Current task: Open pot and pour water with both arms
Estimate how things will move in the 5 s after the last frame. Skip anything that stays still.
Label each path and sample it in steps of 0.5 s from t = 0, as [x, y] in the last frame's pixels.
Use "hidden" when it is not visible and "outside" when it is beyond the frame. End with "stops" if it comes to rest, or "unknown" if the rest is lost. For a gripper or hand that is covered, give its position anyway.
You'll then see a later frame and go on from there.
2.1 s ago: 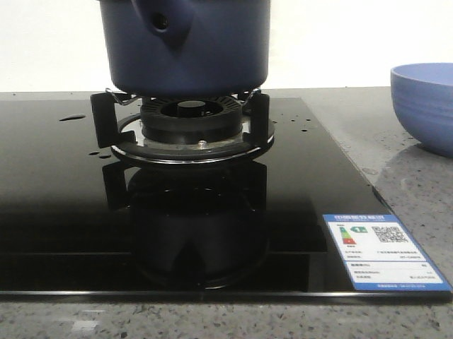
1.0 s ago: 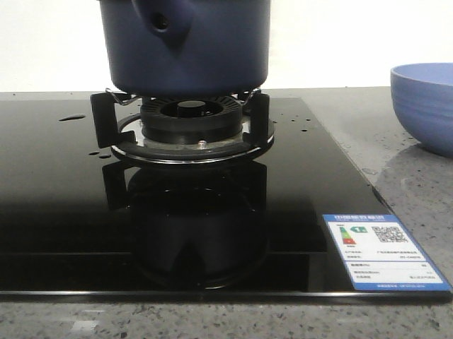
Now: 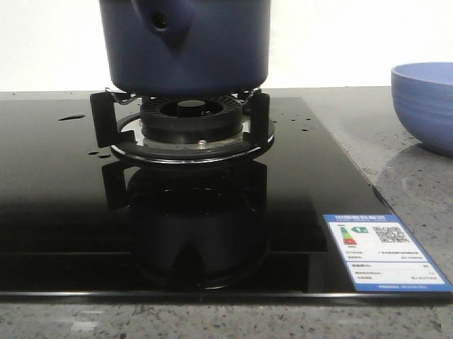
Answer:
light blue bowl: [427, 105] [427, 105] [427, 105] [427, 105] [427, 105] [427, 105] [427, 105] [427, 105] [427, 105] [425, 84] [422, 57]

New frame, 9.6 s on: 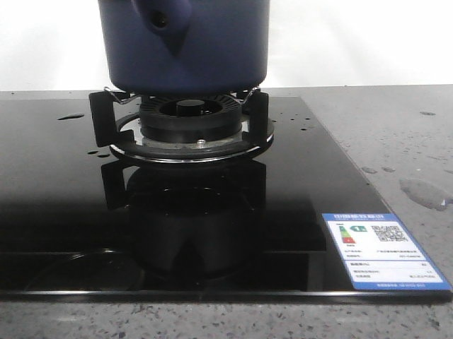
light blue bowl: hidden hidden hidden [421, 87] [420, 105] stops

